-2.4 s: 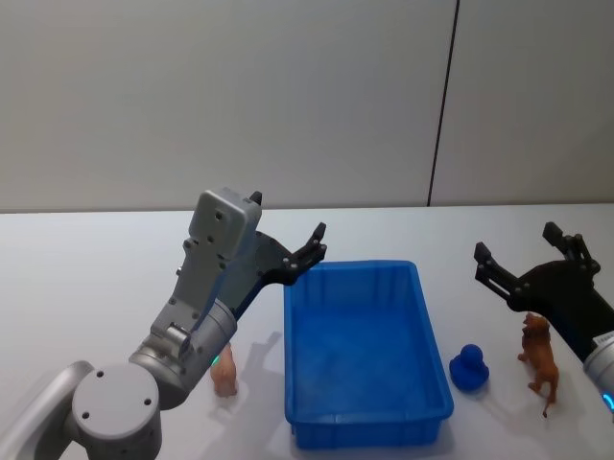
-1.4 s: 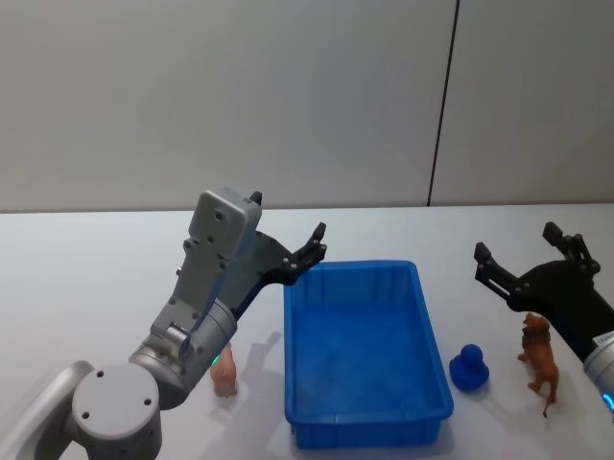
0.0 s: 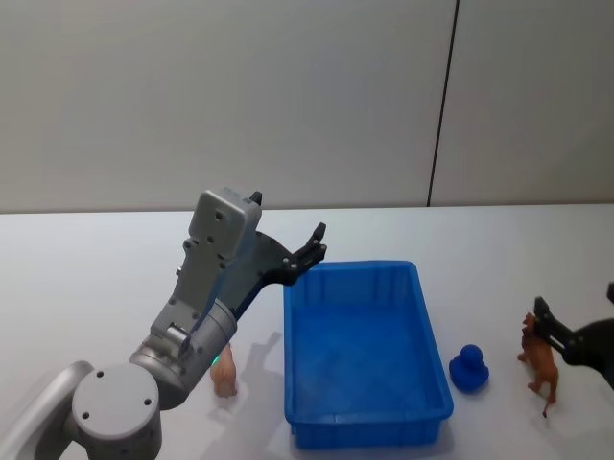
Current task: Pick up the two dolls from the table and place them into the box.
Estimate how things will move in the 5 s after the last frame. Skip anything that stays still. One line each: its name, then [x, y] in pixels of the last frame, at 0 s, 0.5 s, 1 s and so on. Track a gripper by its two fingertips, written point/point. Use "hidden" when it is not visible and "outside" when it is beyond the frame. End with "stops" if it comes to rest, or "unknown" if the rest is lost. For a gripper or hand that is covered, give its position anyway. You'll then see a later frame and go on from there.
brown toy lion: [539, 356] [539, 356] [539, 356] [539, 356] [537, 347] [534, 331] [531, 315] [503, 282] [446, 262] [383, 285] [322, 326]
robot's right gripper: [539, 308]/[608, 293] [530, 333]/[595, 320] [512, 352]/[573, 342] [506, 359]/[565, 351] [513, 357]/[553, 352] [522, 356]/[544, 353] [520, 326]/[542, 323] [491, 281]/[513, 276] [432, 261]/[453, 253] [362, 283]/[381, 273] [321, 304]/[358, 282]

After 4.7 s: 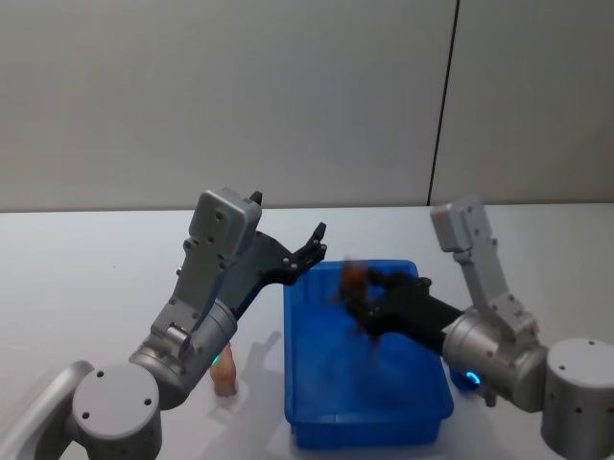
brown toy lion: [358, 301] [330, 325] [346, 322] stops
blue rubber duck: [469, 369] [469, 369] [469, 369] [469, 369] [469, 369] [469, 369] [469, 369] [469, 368] [470, 366] [470, 363] [449, 342]
robot's right gripper: [343, 292]/[366, 279] [314, 309]/[358, 282] [347, 297]/[395, 269] [436, 312]/[490, 288] [466, 341]/[521, 320] [471, 367]/[525, 351] [456, 376]/[509, 360] [441, 378]/[492, 361] [446, 373]/[480, 362] [449, 368]/[476, 358] [457, 326]/[481, 316]

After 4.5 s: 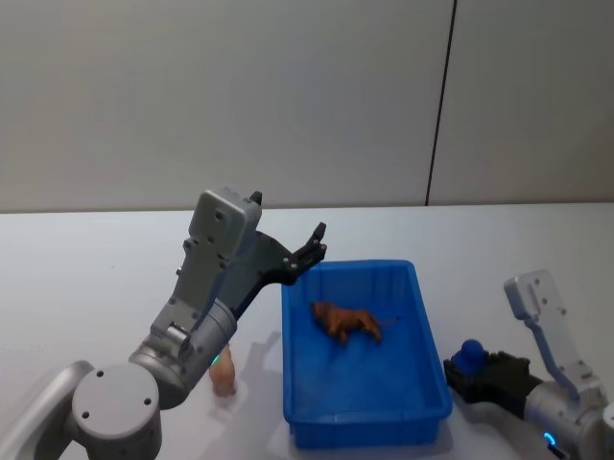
blue rubber duck: [470, 363] [449, 342] [428, 321] [407, 300] [400, 376] [398, 393] stops
robot's left gripper: [258, 194]/[319, 225] [258, 194]/[319, 225] [258, 194]/[319, 225] [258, 194]/[319, 225] [258, 194]/[319, 225] [258, 194]/[319, 225] [258, 194]/[319, 225] [258, 194]/[319, 225] [239, 210]/[300, 239] [203, 260]/[263, 285] [191, 319]/[248, 341]
robot's right gripper: [449, 368]/[476, 358] [457, 326]/[481, 316] [429, 289]/[449, 278] [384, 302]/[398, 293] [341, 331]/[372, 309] [336, 330]/[379, 298] [380, 292]/[427, 261] [446, 269]/[501, 245] [517, 260]/[580, 247] [548, 260]/[612, 251] [557, 260]/outside

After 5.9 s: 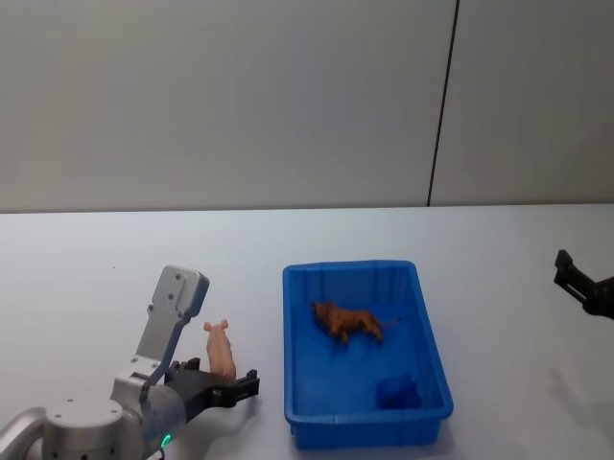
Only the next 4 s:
pink toy pig: [221, 358] [215, 356] [216, 342] [221, 320] [226, 297] [264, 258] [311, 275] [342, 350] [352, 377]
robot's left gripper: [195, 360]/[250, 373] [194, 356]/[244, 365] [199, 355]/[237, 361] [201, 345]/[240, 351] [216, 294]/[255, 303] [255, 255]/[293, 268] [308, 277]/[343, 295] [328, 302]/[371, 328] [327, 293]/[374, 322]

